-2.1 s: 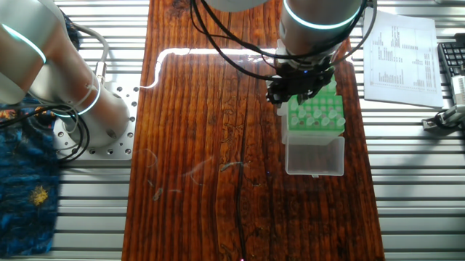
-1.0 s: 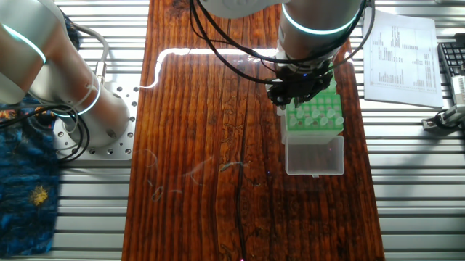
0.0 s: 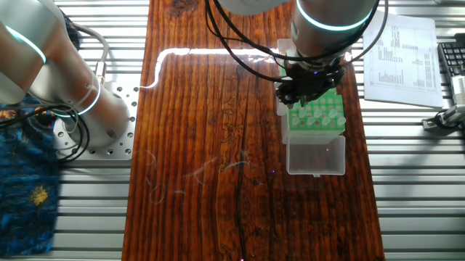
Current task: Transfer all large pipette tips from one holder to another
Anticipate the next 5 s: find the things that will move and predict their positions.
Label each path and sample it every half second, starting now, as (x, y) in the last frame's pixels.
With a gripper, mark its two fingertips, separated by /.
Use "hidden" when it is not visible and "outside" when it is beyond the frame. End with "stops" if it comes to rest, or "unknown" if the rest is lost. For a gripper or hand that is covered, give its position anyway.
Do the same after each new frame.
gripper: (292, 106)/(301, 105) (293, 106)/(299, 105) (293, 105)/(299, 105) (293, 105)/(299, 105) (293, 105)/(299, 105) (293, 105)/(299, 104) (292, 100)/(296, 100) (292, 99)/(296, 99) (297, 96)/(301, 96) (300, 93)/(304, 93) (298, 90)/(302, 90)

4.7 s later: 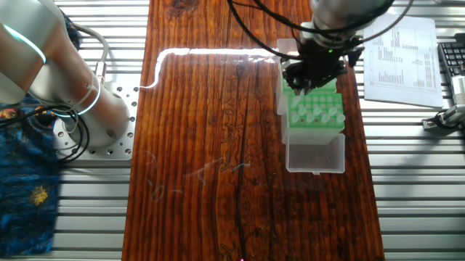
large clear pipette tip: (298, 99) (297, 97) (297, 96) (299, 94) (299, 92) (300, 89) (301, 87) (309, 78) (317, 69) (326, 59) (329, 54)
gripper: (298, 91)/(302, 91) (297, 88)/(301, 88) (299, 86)/(303, 86) (300, 84)/(305, 84) (301, 80)/(306, 80) (303, 75)/(307, 75) (304, 72)/(309, 71) (309, 66)/(313, 66) (322, 51)/(327, 51) (331, 39)/(336, 40) (334, 35)/(339, 36)

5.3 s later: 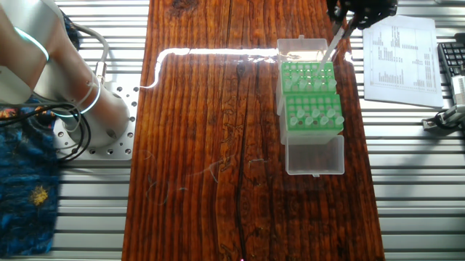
large clear pipette tip: (330, 51) (328, 48) (323, 50) (316, 54) (316, 55) (316, 55) (317, 55) stops
gripper: (335, 33)/(339, 34) (333, 28)/(337, 31) (327, 35)/(331, 38) (321, 38)/(324, 41) (320, 40)/(323, 43) (321, 39)/(325, 42) (321, 41)/(324, 44) stops

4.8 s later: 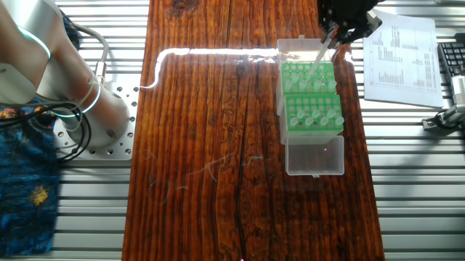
large clear pipette tip: (320, 58) (320, 57) (319, 56) (319, 55) (319, 56) (318, 57) (316, 64) (311, 73) (309, 78) (309, 78) hidden
gripper: (324, 42)/(328, 45) (324, 41)/(328, 44) (325, 41)/(328, 44) (323, 39)/(326, 42) (322, 40)/(326, 42) (323, 41)/(326, 44) (322, 45)/(325, 48) (320, 45)/(326, 50) (315, 53)/(331, 63) (306, 86)/(315, 90) (307, 99)/(316, 103)

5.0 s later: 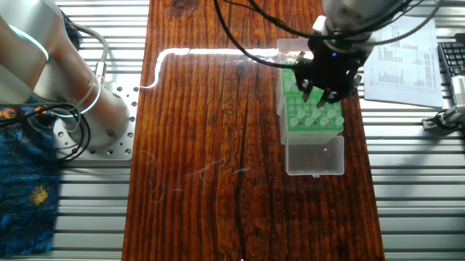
gripper: (307, 99)/(316, 103) (304, 103)/(305, 103) (297, 109)/(306, 108) (296, 110)/(304, 109) (296, 111)/(305, 110) (296, 112)/(304, 111) (296, 113)/(304, 112) (295, 113)/(304, 113) (295, 113)/(303, 113) (297, 113)/(301, 113) (302, 111)/(306, 111)

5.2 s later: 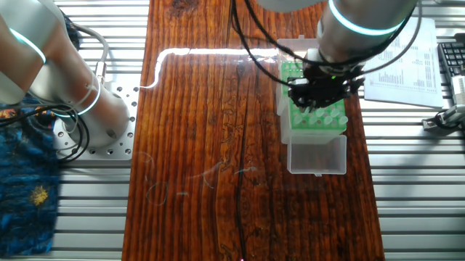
large clear pipette tip: (305, 112) (303, 110) (304, 104) (308, 98) (311, 92) (317, 84) (324, 74) (331, 65) (331, 63) stops
gripper: (304, 109)/(308, 109) (303, 104)/(307, 105) (306, 95)/(311, 95) (313, 88)/(318, 89) (317, 75)/(322, 76) (320, 65)/(325, 66) (333, 49)/(338, 51) (337, 45)/(342, 47) (339, 43)/(343, 46) (335, 40)/(339, 43) (336, 40)/(340, 43)

